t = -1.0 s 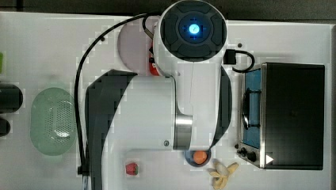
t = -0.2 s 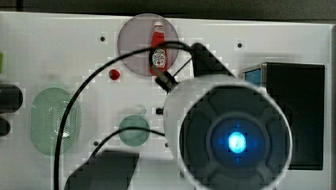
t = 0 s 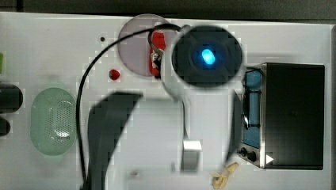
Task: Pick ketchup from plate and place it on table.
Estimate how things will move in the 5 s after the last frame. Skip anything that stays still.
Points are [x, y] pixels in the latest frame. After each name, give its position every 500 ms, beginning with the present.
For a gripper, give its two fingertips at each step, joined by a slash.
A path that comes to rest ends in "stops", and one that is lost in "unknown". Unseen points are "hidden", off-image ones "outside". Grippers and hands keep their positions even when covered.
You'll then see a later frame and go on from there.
gripper: [193, 96]/[167, 72] [175, 87]/[152, 75] [175, 75]/[152, 69] [178, 60]/[156, 57] [171, 56]/[150, 55] [168, 53]/[147, 52] [166, 51]/[152, 51] [167, 53]/[152, 52] [172, 42]/[152, 40] [194, 63]/[171, 58] [197, 102]/[179, 96]

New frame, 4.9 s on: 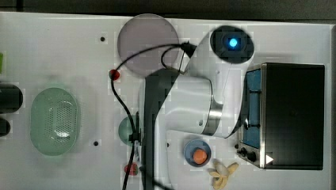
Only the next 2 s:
gripper: [199, 96]/[180, 90] [193, 112]/[177, 107] [190, 113]/[175, 108] [194, 109]/[172, 103] [197, 98]/[173, 87]

